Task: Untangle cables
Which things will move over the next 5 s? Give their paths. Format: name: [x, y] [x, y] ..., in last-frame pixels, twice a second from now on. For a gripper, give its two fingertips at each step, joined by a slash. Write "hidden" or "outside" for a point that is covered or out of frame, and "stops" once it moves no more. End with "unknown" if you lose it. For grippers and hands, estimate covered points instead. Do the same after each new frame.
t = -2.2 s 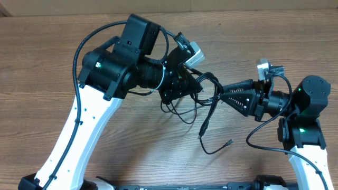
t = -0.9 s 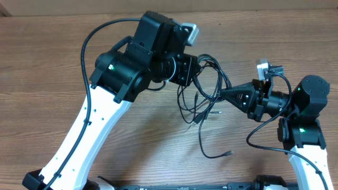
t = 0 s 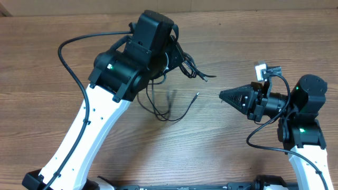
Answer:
black cable with dark plugs: [185, 63] [203, 89] [211, 94] [215, 94] [210, 87] [191, 78] [203, 83] [212, 86] [207, 82] [205, 77] [204, 78]
black cable with silver USB plug: [182, 66] [198, 84] [206, 90] [211, 89] [204, 82] [187, 71] [200, 77] [209, 81] [203, 78] [201, 74] [200, 75]
long thin black cable: [166, 98] [180, 92] [189, 97] [196, 97] [190, 94] [168, 95] [179, 95] [189, 94] [192, 91] [182, 89] [180, 89]
robot's left gripper: [176, 54]/[177, 54] [196, 77]/[196, 77] [208, 82]/[208, 83] [210, 82]/[210, 82] [193, 65]/[193, 65] [185, 60]/[185, 60] [208, 71]/[208, 71] [209, 71]/[209, 71] [188, 59]/[188, 58] [177, 55]/[177, 55] [170, 55]/[170, 55]
robot's right gripper: [220, 94]/[220, 94] [220, 96]/[222, 88] [220, 95]/[223, 85] [221, 89]/[221, 88] [221, 90]/[221, 89] [220, 93]/[222, 87] [220, 91]/[223, 84] [222, 88]/[222, 88] [220, 92]/[220, 92] [220, 93]/[220, 93] [219, 95]/[219, 95]

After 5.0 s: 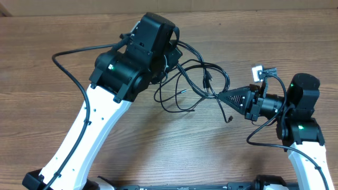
black cable with dark plugs: [204, 78] [169, 57] [189, 66] [216, 87] [230, 98] [241, 107] [231, 91] [223, 83] [221, 81] [208, 76] [194, 76]
black cable with silver USB plug: [200, 75] [163, 63] [182, 66] [210, 84] [225, 96] [232, 106] [226, 95] [219, 87] [216, 84] [201, 84] [192, 86]
long thin black cable: [180, 89] [161, 103] [168, 94] [189, 94] [198, 107] [198, 107] [200, 103] [203, 95] [207, 89] [201, 90] [194, 92]
robot's left gripper: [170, 55]/[170, 55] [160, 49]/[160, 48] [182, 51]/[182, 51] [217, 76]/[217, 76] [232, 95]/[232, 95] [240, 107]/[240, 107] [223, 83]/[223, 83] [206, 71]/[206, 71] [200, 69]/[200, 69] [185, 65]/[185, 65] [182, 59]/[182, 60]
robot's right gripper: [219, 95]/[219, 95] [219, 98]/[219, 98] [218, 100]/[220, 93] [218, 96]/[223, 89] [223, 91]/[236, 91] [224, 91]/[239, 94] [224, 93]/[241, 97] [225, 90]/[243, 95] [226, 83]/[244, 86] [231, 82]/[251, 87] [224, 83]/[241, 85]

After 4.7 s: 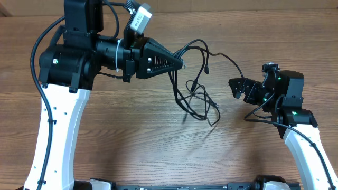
black cable with dark plugs: [201, 74] [189, 78] [162, 94] [155, 104] [156, 107] stops
black cable with silver USB plug: [193, 84] [191, 87] [169, 98] [164, 105] [165, 108] stops
long thin black cable: [195, 92] [193, 92] [168, 95] [158, 96] stops
robot's left gripper: [181, 63]/[181, 63] [178, 57]/[178, 57] [128, 63]/[128, 63] [103, 67]/[132, 58] [102, 67]/[133, 58] [102, 69]/[133, 60] [101, 73]/[133, 68] [90, 73]/[122, 71] [71, 74]/[103, 70] stops
robot's right gripper: [231, 82]/[252, 87] [218, 85]/[232, 82] [216, 89]/[226, 83] [216, 90]/[226, 85] [215, 93]/[225, 91] [200, 108]/[210, 104] [190, 104]/[205, 104] [178, 106]/[194, 108] [173, 105]/[190, 106] [169, 108]/[186, 108] [165, 110]/[182, 110]

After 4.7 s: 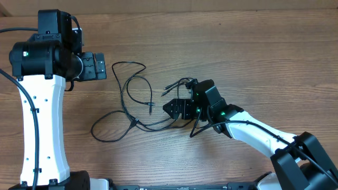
black cable with dark plugs: [156, 107] [156, 107] [156, 107] [156, 107] [156, 107] [161, 107] [174, 90] [185, 68] [190, 61] [190, 69] [193, 69]
black cable with silver USB plug: [165, 108] [165, 108] [165, 108] [165, 108] [165, 108] [168, 108] [174, 103] [176, 99] stops
long thin black cable: [156, 97] [156, 97] [156, 97] [156, 97] [156, 97] [157, 96] [160, 92] [165, 89] stops
robot's left gripper: [70, 74]/[102, 70] [70, 74]/[102, 70] [70, 74]/[102, 70] [70, 74]/[102, 70] [70, 74]/[102, 70] [70, 74]/[102, 70] [70, 74]/[102, 70] [70, 74]/[102, 70] [70, 74]/[102, 70] [69, 74]/[102, 70] [74, 59]/[106, 54]
robot's right gripper: [166, 108]/[185, 108] [167, 110]/[179, 110] [172, 112]/[175, 112] [174, 113]/[174, 113] [176, 113]/[176, 113] [181, 91]/[181, 91] [183, 52]/[183, 52] [199, 12]/[199, 12] outside [218, 10]/[218, 10] [219, 18]/[219, 18]

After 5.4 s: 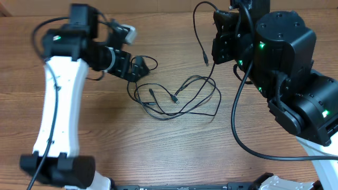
black cable with dark plugs: [193, 69] [193, 69] [203, 65] [214, 61] [222, 58] [222, 57] [226, 54] [199, 48] [178, 45] [136, 49] [94, 54]
robot's left gripper: [130, 65]/[151, 73] [179, 81]/[187, 98] [186, 82]/[190, 102] [205, 72]/[205, 95] [211, 73]/[209, 90] [217, 71]/[214, 94] [214, 80]/[214, 80] [208, 53]/[208, 53] [208, 25]/[208, 25] outside [72, 3]/[72, 3]
robot's right gripper: [219, 18]/[219, 18] [222, 17]/[222, 17] [244, 7]/[244, 7] outside outside outside outside [270, 8]/[273, 11] [262, 29]/[272, 33] [261, 41]/[272, 44] [261, 42]/[273, 45]

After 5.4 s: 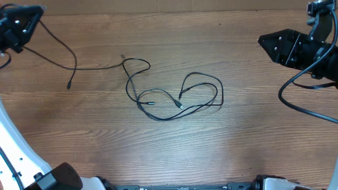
black cable with dark plugs: [61, 57] [34, 77] [37, 82] [32, 98] [31, 109] [32, 115] [34, 109] stops
robot's left gripper: [37, 10]/[37, 10] [23, 15]/[23, 15] [24, 30]/[24, 30] [23, 51]/[23, 51] [9, 72]/[9, 72] [14, 91]/[14, 91] [13, 100]/[23, 77] [39, 80]/[52, 62] [96, 64]/[117, 59] [125, 58]/[146, 67] [120, 51]/[140, 62]

